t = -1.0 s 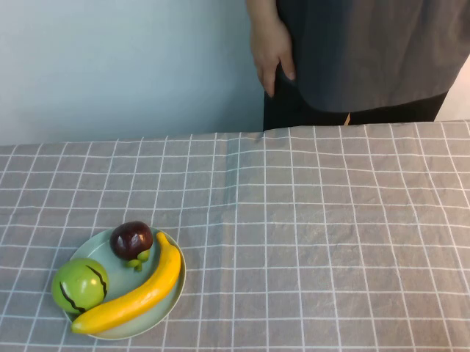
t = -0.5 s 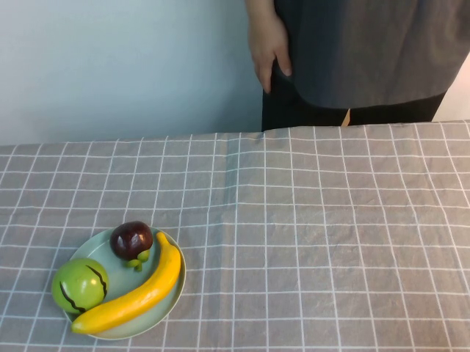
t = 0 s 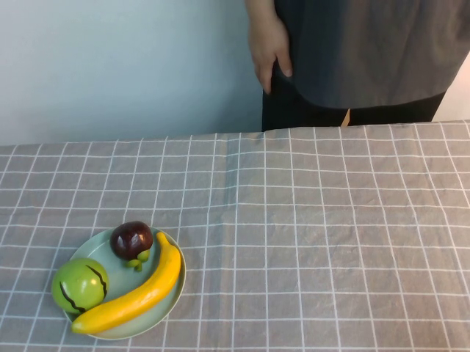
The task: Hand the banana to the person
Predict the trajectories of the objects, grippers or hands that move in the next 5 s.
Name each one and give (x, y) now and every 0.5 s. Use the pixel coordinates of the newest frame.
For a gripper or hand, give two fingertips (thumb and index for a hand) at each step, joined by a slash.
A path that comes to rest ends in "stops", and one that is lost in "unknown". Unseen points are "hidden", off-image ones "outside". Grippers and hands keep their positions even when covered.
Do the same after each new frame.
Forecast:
yellow banana: (137, 295) (137, 295) (137, 295) (137, 295) (137, 295) (137, 295) (137, 295) (136, 295) (135, 295) (133, 293) (123, 296)
small green striped watermelon: (80, 285) (80, 285) (80, 285) (80, 285) (80, 285) (80, 285) (80, 285) (80, 285) (79, 284) (79, 283) (77, 274)
person's hand: (289, 75)/(268, 92) (290, 76)/(269, 93) (289, 76)/(268, 93) (288, 76)/(267, 93) (286, 75)/(265, 92) (285, 74)/(264, 91) (285, 75)/(264, 92) (285, 78)/(264, 95) (284, 81)/(264, 97) (283, 87)/(261, 102) (281, 92)/(258, 106)
robot's left gripper: outside outside outside outside (11, 340)/(11, 340) (137, 310)/(137, 310) (141, 282)/(157, 310) (142, 280)/(155, 307) (142, 284)/(154, 310) (146, 281)/(157, 305) (134, 293)/(143, 308)

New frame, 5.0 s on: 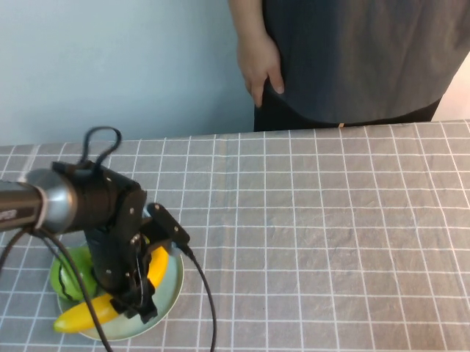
yellow banana: (123, 296) (159, 213) (197, 163) (235, 114) (232, 105) (233, 95) (239, 82) (240, 74) (230, 75) (217, 78) (203, 81)
person's hand: (281, 92)/(258, 106) (273, 118)/(259, 135) (227, 117)/(234, 143) (181, 116)/(209, 150) (178, 112)/(201, 142) (182, 106)/(199, 132) (195, 98)/(205, 119) (198, 92)/(207, 111) (185, 88)/(197, 109) (164, 86)/(182, 110) (143, 84)/(167, 110)
robot's left gripper: (134, 293)/(143, 308) (181, 200)/(190, 220) (248, 107)/(255, 126) (250, 115)/(257, 133) (244, 97)/(265, 138) (214, 42)/(247, 82) (97, 178)/(97, 179) (23, 241)/(23, 242) (31, 219)/(32, 220) outside outside

